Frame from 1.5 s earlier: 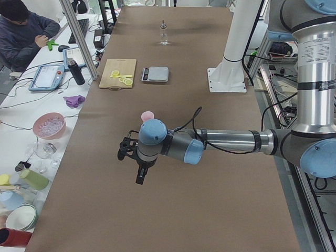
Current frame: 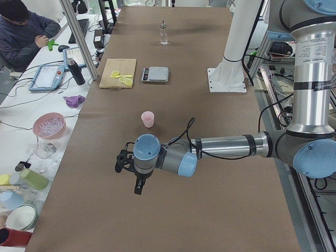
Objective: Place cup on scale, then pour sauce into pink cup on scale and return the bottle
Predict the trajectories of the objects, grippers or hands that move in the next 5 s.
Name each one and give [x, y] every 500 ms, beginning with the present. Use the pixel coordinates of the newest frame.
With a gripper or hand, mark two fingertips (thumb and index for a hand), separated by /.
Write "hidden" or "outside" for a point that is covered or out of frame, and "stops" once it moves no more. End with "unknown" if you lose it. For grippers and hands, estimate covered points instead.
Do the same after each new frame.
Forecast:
pink plastic cup: [148, 119] [148, 119] [148, 119] [148, 119] [148, 119] [148, 119] [148, 119] [148, 118] [148, 108] [148, 95] [147, 83]
robot's left gripper: [139, 189]/[144, 171] [132, 182]/[139, 164] [122, 166]/[131, 148] [121, 143]/[130, 129] [134, 127]/[139, 114] [139, 125]/[144, 113] [143, 123]/[146, 116] [145, 122]/[146, 119] [145, 118]/[145, 118] [143, 101]/[143, 100] [145, 87]/[145, 87]

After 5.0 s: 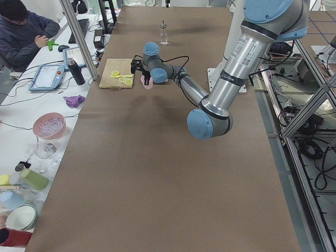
pink plastic cup: [147, 81] [149, 73] [151, 67] [153, 67] [155, 67] [156, 67] stops
robot's left gripper: [146, 86]/[146, 86] [149, 76]/[149, 75] [149, 68]/[149, 68] [149, 66]/[149, 66] [153, 67]/[153, 67] [155, 68]/[155, 68] [155, 68]/[156, 68] [156, 69]/[156, 68] [156, 68]/[156, 68] [155, 67]/[158, 61] [148, 71]/[153, 63]

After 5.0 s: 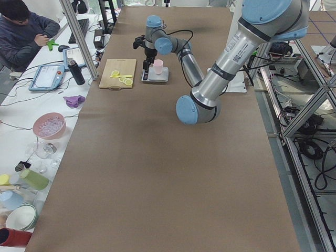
person's left hand (as seen in image): [46, 36]/[49, 39] [41, 40]/[44, 43] [38, 41]/[41, 44] [40, 36]/[42, 39] stops
person's right hand (as seen in image): [40, 36]/[39, 40] [38, 40]/[36, 44] [37, 42]/[35, 47] [39, 41]/[37, 48] stops
robot's left gripper: [147, 72]/[152, 64] [134, 95]/[143, 86] [113, 148]/[128, 136] [117, 178]/[130, 161] [120, 180]/[133, 163] [120, 180]/[133, 163] [120, 180]/[133, 163] [121, 180]/[134, 163] [122, 181]/[135, 164] stops
robot's right gripper: [167, 9]/[165, 5] [166, 9]/[163, 5] [166, 9]/[162, 5] [170, 10]/[164, 7] [171, 16]/[165, 13] [171, 24]/[164, 21] [169, 31]/[162, 27] [167, 35]/[160, 32] [167, 37]/[160, 34] [168, 38]/[161, 35] [168, 40]/[161, 37]

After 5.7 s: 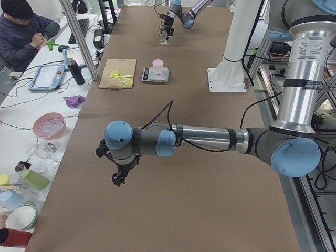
clear glass sauce bottle: [164, 34] [163, 34] [163, 33] [162, 33] [158, 33] [158, 32] [159, 36] [160, 40] [162, 43] stops
robot's left gripper: [123, 182]/[136, 165] [123, 182]/[136, 165] [123, 182]/[136, 165] [124, 183]/[137, 166] [134, 183]/[144, 165] [137, 182]/[148, 164] [137, 182]/[148, 164] [138, 182]/[148, 164] stops
robot's right gripper: [166, 41]/[159, 38] [166, 41]/[160, 39] [165, 40]/[160, 38] [163, 39]/[158, 37] [160, 39]/[156, 37] [159, 38]/[155, 35] [161, 44]/[156, 40] [162, 47]/[157, 43] [164, 50]/[159, 45] [166, 51]/[161, 46] [167, 49]/[162, 44]

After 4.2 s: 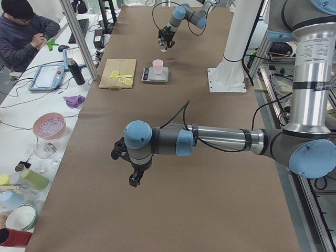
robot's left gripper: [138, 183]/[148, 165] [139, 183]/[149, 165] [139, 185]/[149, 167] [140, 186]/[149, 168] [140, 187]/[150, 168] [140, 188]/[150, 169] stops
robot's right gripper: [165, 51]/[160, 46] [167, 50]/[161, 45] [167, 47]/[162, 42] [166, 46]/[160, 41] [165, 45]/[159, 40] [164, 44]/[158, 40] [164, 42]/[157, 37] [164, 41]/[157, 36] [164, 38]/[157, 34] stops

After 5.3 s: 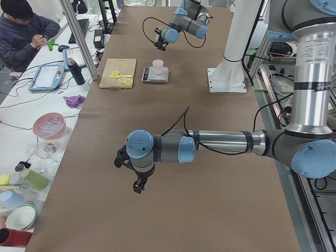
clear glass sauce bottle: [161, 41] [160, 42] [159, 43] [157, 40] [153, 36] [147, 31] [147, 29] [148, 28] [151, 27] [153, 32] [155, 33]
robot's right gripper: [164, 38]/[157, 33] [163, 39]/[157, 35] [162, 44]/[156, 39] [161, 44]/[155, 39] [158, 42]/[152, 37] [151, 38]/[145, 33] [149, 35]/[144, 31] [152, 35]/[147, 31] [155, 35]/[150, 32] [155, 38]/[150, 35] [158, 40]/[153, 38]

